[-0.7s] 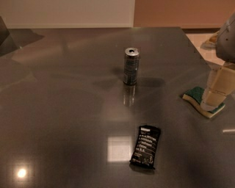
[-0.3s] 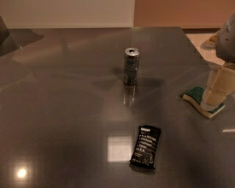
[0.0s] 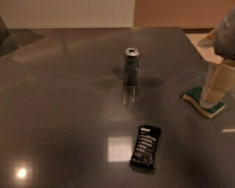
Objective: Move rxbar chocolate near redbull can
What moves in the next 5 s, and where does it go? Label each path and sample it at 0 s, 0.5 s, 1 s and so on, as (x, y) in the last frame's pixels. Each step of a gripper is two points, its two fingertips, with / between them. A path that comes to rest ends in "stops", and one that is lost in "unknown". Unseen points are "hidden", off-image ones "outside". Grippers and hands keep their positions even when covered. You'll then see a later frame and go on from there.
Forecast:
robot gripper: (198, 45)/(205, 106) (176, 47)/(195, 106) (157, 59)/(190, 118) (140, 77)/(188, 135) (130, 95)/(189, 146) (124, 109)/(189, 153) (121, 116)/(187, 157) (119, 124)/(185, 161) (120, 130)/(179, 161) (125, 136)/(167, 158) (131, 139)/(153, 151)

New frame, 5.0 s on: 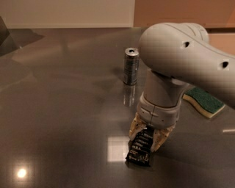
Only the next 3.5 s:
black RXBAR chocolate bar: (142, 145) (147, 148) (148, 134) (148, 112) (148, 90) (151, 83) (151, 84) (152, 85)
robot gripper: (131, 139)/(153, 151) (138, 143)/(159, 154) (141, 129)/(158, 140) (142, 108)/(155, 118) (144, 86)/(152, 95) (147, 78)/(152, 87) (146, 75)/(152, 86) (145, 73)/(151, 86)

